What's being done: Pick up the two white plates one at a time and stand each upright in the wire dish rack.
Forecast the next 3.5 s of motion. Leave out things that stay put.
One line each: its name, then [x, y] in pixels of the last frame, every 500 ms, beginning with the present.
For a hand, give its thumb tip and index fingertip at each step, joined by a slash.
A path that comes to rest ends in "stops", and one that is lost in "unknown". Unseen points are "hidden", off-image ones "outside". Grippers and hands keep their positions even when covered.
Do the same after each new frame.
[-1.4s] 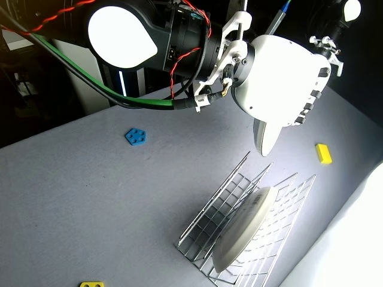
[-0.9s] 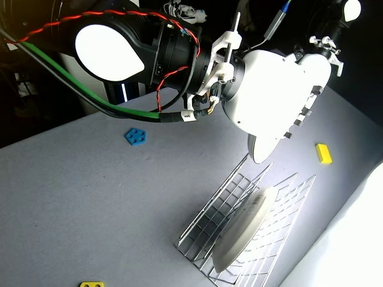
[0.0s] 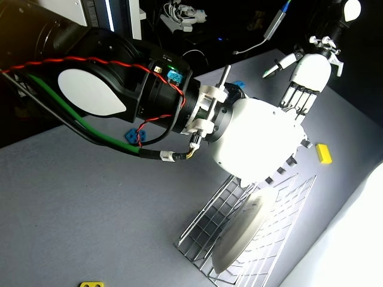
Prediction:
white plate: [267, 148] [264, 159] [258, 168] [251, 176] [247, 180] [244, 183] stops
white plate: [245, 230] [245, 230] [244, 231] [242, 234] stops
left robot hand: [263, 131]/[287, 138] [260, 142]/[283, 152] [255, 151]/[278, 161] [249, 158]/[272, 168] [248, 157]/[277, 170] [248, 156]/[281, 173] [249, 146]/[297, 162] [251, 130]/[320, 144]
right robot hand: [263, 77]/[277, 116] [262, 77]/[276, 116] [262, 77]/[275, 117] [262, 78]/[275, 117] [261, 77]/[275, 117] [261, 77]/[274, 117] [257, 73]/[269, 113] [252, 68]/[262, 107]

